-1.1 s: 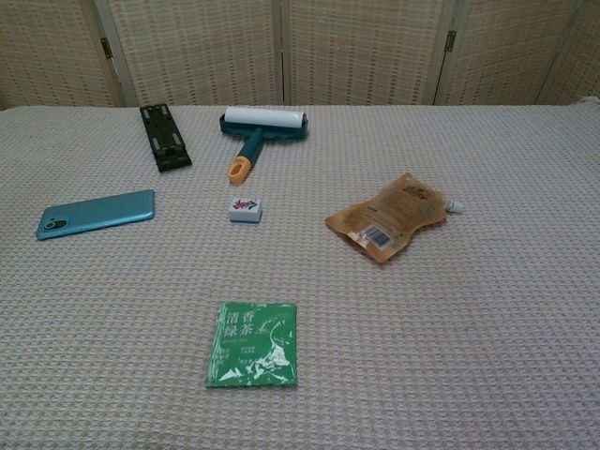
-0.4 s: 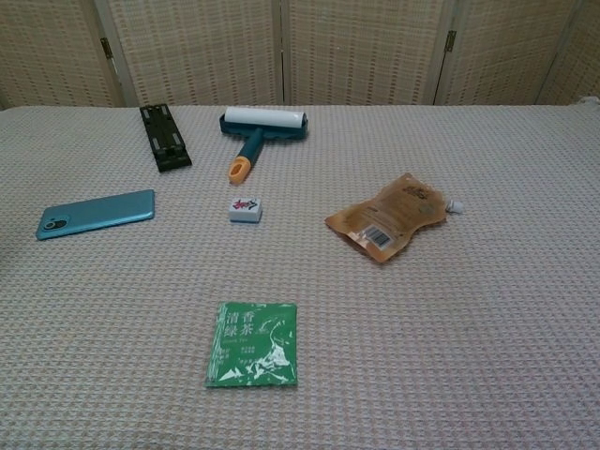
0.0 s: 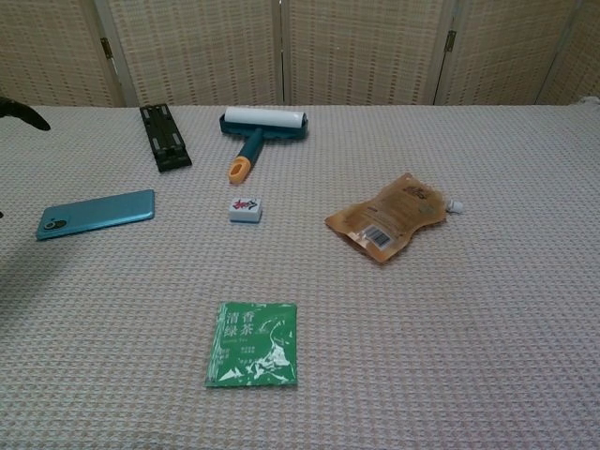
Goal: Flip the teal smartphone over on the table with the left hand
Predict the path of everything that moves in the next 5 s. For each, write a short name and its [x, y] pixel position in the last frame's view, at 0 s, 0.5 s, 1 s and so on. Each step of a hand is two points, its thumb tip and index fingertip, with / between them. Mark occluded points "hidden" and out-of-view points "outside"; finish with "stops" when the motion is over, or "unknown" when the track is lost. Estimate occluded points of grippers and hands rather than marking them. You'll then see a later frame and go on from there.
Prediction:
teal smartphone: [97, 213] [97, 213] [97, 213] [97, 213] [97, 213] [97, 212] [95, 213] [90, 207] [89, 204] [92, 209] [92, 211]
left robot hand: [2, 215]/[48, 128] [68, 222]/[99, 164] [82, 231]/[107, 184] [86, 235]/[108, 190] [88, 235]/[109, 191] [89, 234]/[107, 193] [90, 232]/[104, 198] [86, 226]/[104, 193] [78, 201]/[99, 172] [61, 169]/[79, 142] [14, 139]/[30, 85]

